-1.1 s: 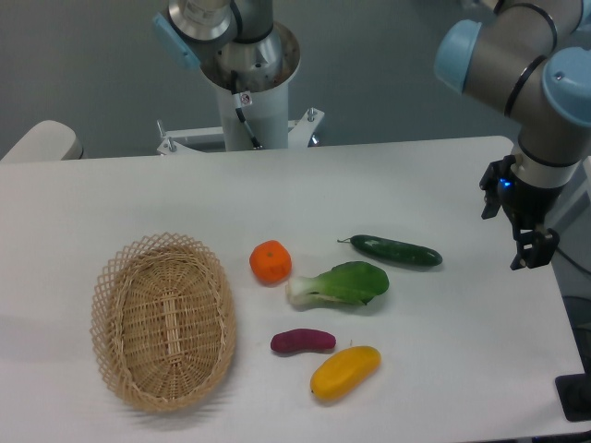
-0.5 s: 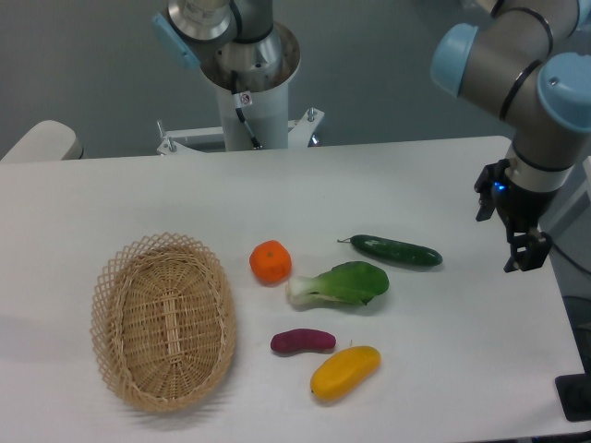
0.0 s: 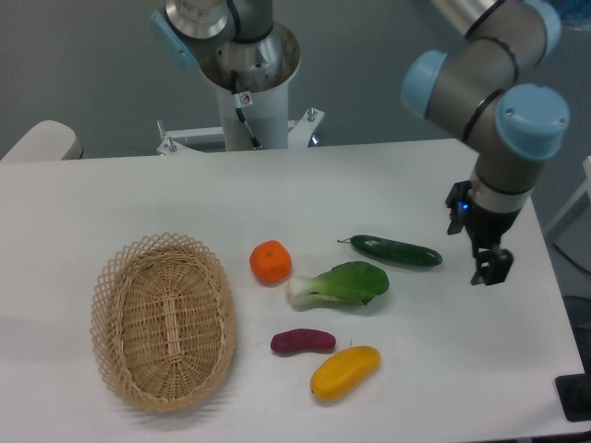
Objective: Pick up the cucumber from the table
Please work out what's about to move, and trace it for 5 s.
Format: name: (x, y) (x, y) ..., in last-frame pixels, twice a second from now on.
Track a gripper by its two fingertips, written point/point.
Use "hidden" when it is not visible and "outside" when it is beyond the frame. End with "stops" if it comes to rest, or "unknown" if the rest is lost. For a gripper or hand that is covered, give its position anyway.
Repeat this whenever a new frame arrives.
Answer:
dark green cucumber: (395, 251) (395, 251) (395, 251) (395, 251) (395, 251) (407, 253) (403, 259) (360, 281) (288, 308) (256, 317) (255, 317)
gripper: (476, 280)/(454, 233) (444, 288)/(428, 244) (421, 280)/(410, 236) (410, 273)/(401, 230) (408, 265)/(403, 240) (415, 262)/(412, 247) (429, 257)/(426, 240) (376, 292)/(369, 276) (307, 313)/(298, 298) (274, 321)/(264, 306) (276, 320)/(266, 305)

